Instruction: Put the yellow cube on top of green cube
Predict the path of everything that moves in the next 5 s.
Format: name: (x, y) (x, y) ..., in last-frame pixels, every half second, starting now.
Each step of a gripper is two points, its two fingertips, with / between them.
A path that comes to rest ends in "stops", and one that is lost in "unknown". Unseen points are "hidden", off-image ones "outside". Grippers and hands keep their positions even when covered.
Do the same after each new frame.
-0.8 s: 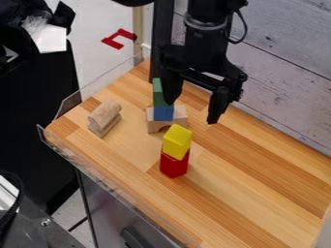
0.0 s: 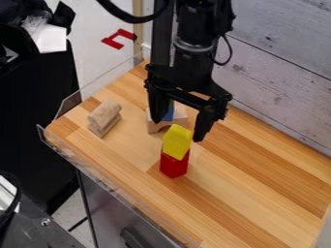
yellow cube: (177, 141) (177, 141) (177, 142) (179, 135) (195, 99) (201, 58) (184, 50) (172, 53) (167, 59) (165, 66) (164, 70)
black robot gripper: (156, 122)/(197, 141) (156, 131)/(196, 149) (158, 136)/(191, 151) (164, 133)/(190, 143) (179, 96)/(209, 105) (186, 58)/(217, 63) (168, 52)/(199, 54) (157, 54)/(187, 56) (152, 60)/(182, 61) (150, 66)/(180, 67) (150, 70)/(179, 71)

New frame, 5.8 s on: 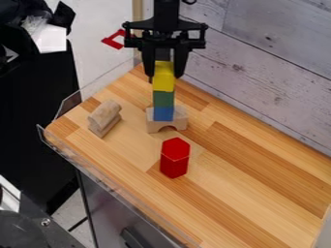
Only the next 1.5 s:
black robot gripper: (149, 76)/(178, 77) (152, 67)/(187, 71) (154, 58)/(196, 64) (156, 48)/(205, 57)

